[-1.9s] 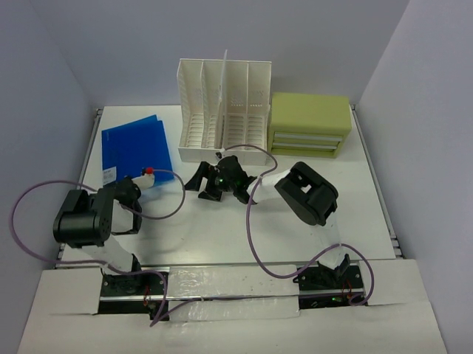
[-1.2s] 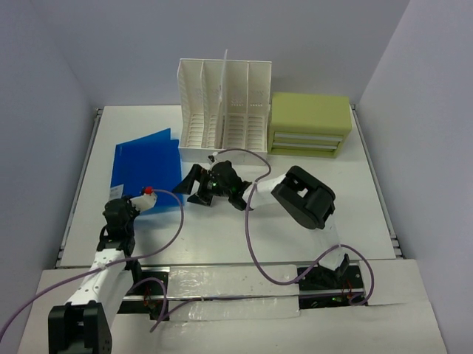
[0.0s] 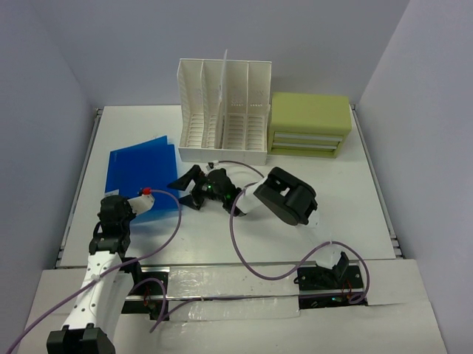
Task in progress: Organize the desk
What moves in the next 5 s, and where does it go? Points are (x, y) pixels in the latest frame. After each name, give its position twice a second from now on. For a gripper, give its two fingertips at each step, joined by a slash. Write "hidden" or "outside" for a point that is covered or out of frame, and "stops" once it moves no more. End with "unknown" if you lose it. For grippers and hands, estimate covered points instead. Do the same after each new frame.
blue plastic folder: (141, 178) (142, 177) (142, 178) (143, 181) (143, 181) (142, 181) (139, 181) (142, 183) (137, 150) (151, 137) (165, 123)
robot's left gripper: (108, 208)/(108, 208) (108, 209)/(108, 209) (112, 217)/(115, 220) (111, 206)/(119, 213) (98, 202)/(111, 205) (98, 200)/(110, 200) (103, 191)/(113, 191) (92, 190)/(110, 191) (84, 171)/(110, 176) (92, 154)/(119, 163) (126, 142)/(139, 154)
robot's right gripper: (168, 187)/(177, 200) (167, 181)/(170, 195) (168, 181)/(170, 195) (168, 180)/(170, 193) (164, 185)/(171, 194) (161, 186)/(170, 193) (152, 193)/(153, 194) (162, 197)/(162, 197) (161, 173)/(161, 173) (194, 148)/(194, 148) (213, 141)/(213, 141)

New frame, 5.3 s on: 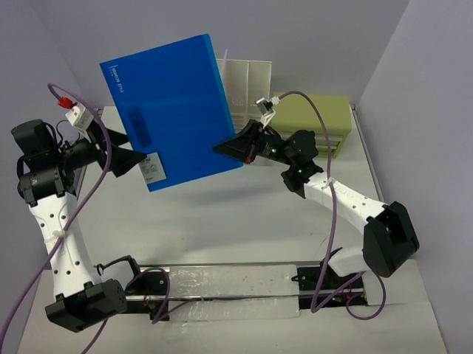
blue plastic folder: (174, 114) (170, 125) (165, 125) (155, 117) (148, 97) (162, 79) (182, 66) (191, 82) (193, 95) (193, 102) (194, 103)
robot's left gripper: (132, 137)/(145, 153) (141, 133)/(151, 147) (148, 139)/(149, 140) (142, 134)/(144, 135) (138, 116)/(141, 117) (165, 96)/(168, 97) (179, 85)/(181, 86) (190, 92)/(193, 93) (192, 112)/(194, 113) (188, 119)/(197, 120) (173, 114)/(197, 116)
robot's right gripper: (213, 146)/(213, 146) (210, 153)/(210, 153) (203, 154)/(203, 154) (200, 151)/(209, 149) (220, 147)/(234, 146) (251, 149)/(268, 150) (257, 151)/(275, 153) (261, 153)/(280, 155) (265, 157)/(284, 158) (268, 160)/(288, 161) (270, 167)/(292, 169)

